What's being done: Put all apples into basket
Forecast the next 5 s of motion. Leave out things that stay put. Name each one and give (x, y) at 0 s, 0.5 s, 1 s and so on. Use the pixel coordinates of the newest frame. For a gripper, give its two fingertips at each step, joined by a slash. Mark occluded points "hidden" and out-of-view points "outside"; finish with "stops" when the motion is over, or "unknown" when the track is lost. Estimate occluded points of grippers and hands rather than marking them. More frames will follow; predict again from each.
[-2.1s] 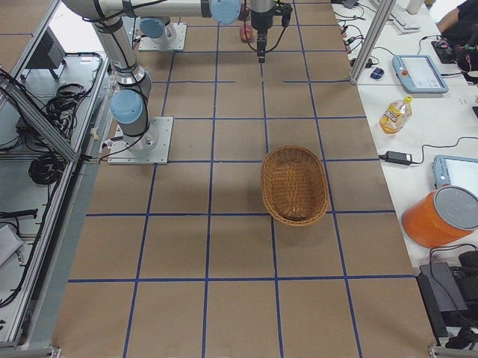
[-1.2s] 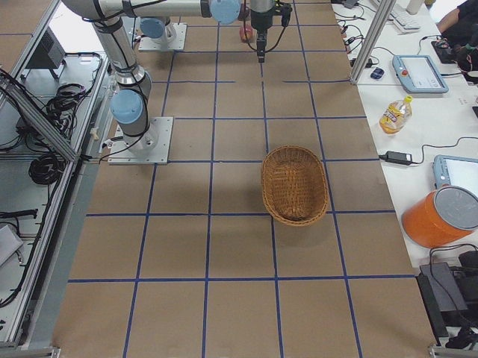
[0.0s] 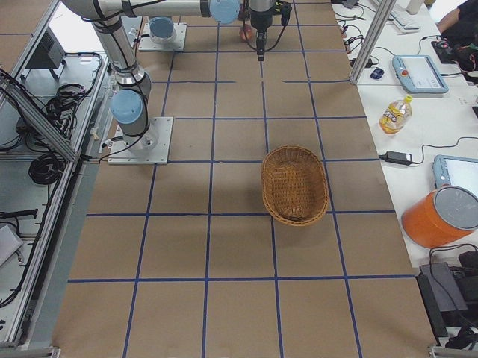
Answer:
red-yellow apple: (246, 33) (246, 33) (248, 34) (249, 34) (252, 48) (254, 62) (255, 72) (255, 76) stops
robot's left gripper: (247, 12)/(249, 20) (244, 22)/(246, 30) (244, 27)/(246, 34) (246, 27)/(248, 33) (250, 43)/(253, 49) (252, 64)/(256, 69) (255, 62)/(260, 68) (261, 23)/(263, 32) outside/(255, 8) outside/(247, 4) (244, 4)/(244, 10)
robot's right gripper: (263, 45)/(261, 60) (263, 44)/(261, 60) (263, 44)/(261, 60) (263, 45)/(261, 60) (263, 45)/(261, 60) (263, 44)/(261, 60) (263, 45)/(261, 60) (263, 46)/(261, 61) (266, 46)/(267, 61) (265, 55)/(266, 68) (260, 67)/(262, 79)

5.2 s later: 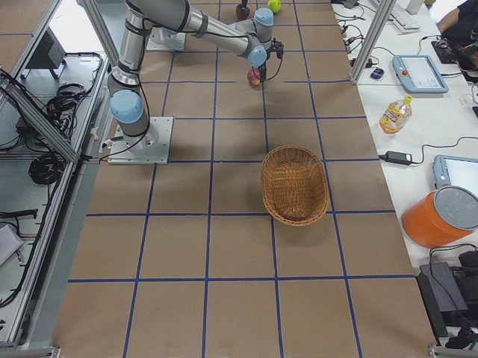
red-yellow apple: (255, 77) (255, 76) (257, 74) (266, 96) (280, 133) (291, 164) (296, 188) (300, 204) stops
dark red apple: (243, 12) (245, 10) (248, 7) (251, 20) (256, 45) (259, 61) (261, 69) (263, 74) stops
robot's left gripper: (242, 7)/(242, 14) (242, 10)/(242, 16) (245, 6)/(244, 12) (254, 10)/(255, 15) (257, 39)/(259, 46) (258, 63)/(260, 71) (265, 60)/(268, 69) (273, 18)/(275, 26) outside/(274, 2) stops
robot's right gripper: (260, 69)/(261, 81) (256, 70)/(258, 82) (254, 73)/(256, 82) (268, 75)/(269, 85) (286, 114)/(288, 127) (295, 175)/(302, 189) (301, 188)/(310, 205) (295, 174)/(307, 194) (292, 127)/(302, 145) (280, 84)/(282, 99) (271, 63)/(270, 77)

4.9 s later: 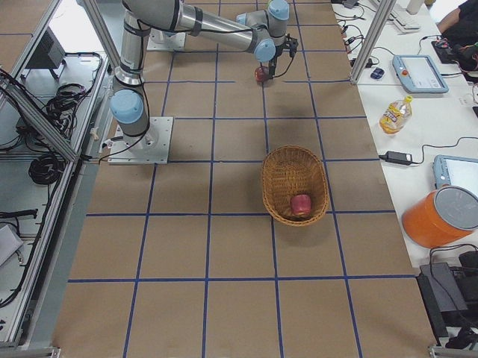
dark red apple: (263, 74) (263, 74) (265, 73) (268, 73) (272, 72) (287, 95) (290, 124) (292, 155) (294, 185) (292, 184) (290, 183)
green apple: hidden (274, 6) (274, 6) (274, 6) (274, 6) (275, 4) (274, 24) (273, 46) (272, 68) (269, 71) (266, 75)
robot's left gripper: outside/(271, 0) outside/(271, 2) outside/(270, 5) (275, 2)/(272, 9) (276, 2)/(273, 9) (276, 1)/(274, 7) (282, 16)/(281, 22) (280, 44)/(283, 51) (271, 63)/(275, 71) (265, 65)/(270, 74) (272, 40)/(277, 49)
robot's right gripper: (272, 65)/(270, 78) (266, 63)/(265, 76) (262, 67)/(262, 80) (261, 70)/(262, 82) (271, 69)/(272, 81) (285, 95)/(288, 109) (291, 144)/(299, 159) (293, 177)/(300, 194) (290, 175)/(298, 194) (284, 151)/(293, 169) (276, 115)/(280, 132)

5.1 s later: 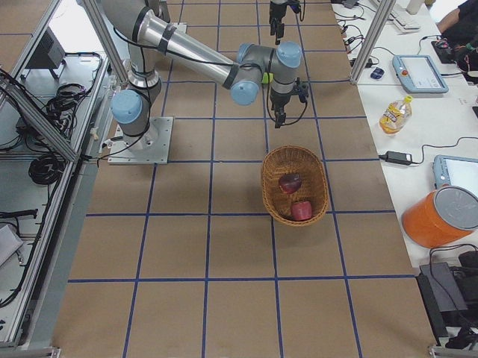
green apple: (266, 75) (266, 75) (266, 75) (266, 76) (266, 76) (267, 77) (268, 77) (270, 77) (276, 84) (281, 114) (286, 145)
robot's left gripper: (272, 36)/(277, 44) outside/(265, 5) outside outside stops
robot's right gripper: (274, 110)/(277, 127) (268, 78)/(267, 92) (265, 63)/(262, 76) (266, 63)/(263, 76) (268, 69)/(265, 81) (266, 73)/(263, 85) (266, 74)/(264, 86) (269, 71)/(267, 82) (276, 77)/(274, 88) (286, 117)/(290, 131) (287, 147)/(292, 163)

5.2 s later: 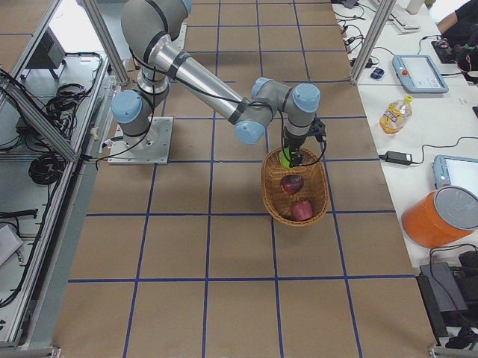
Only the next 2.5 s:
robot's right gripper: (286, 149)/(291, 166) (280, 138)/(286, 157) (262, 99)/(265, 118) (250, 54)/(247, 70) (254, 47)/(250, 62) (255, 46)/(251, 61)

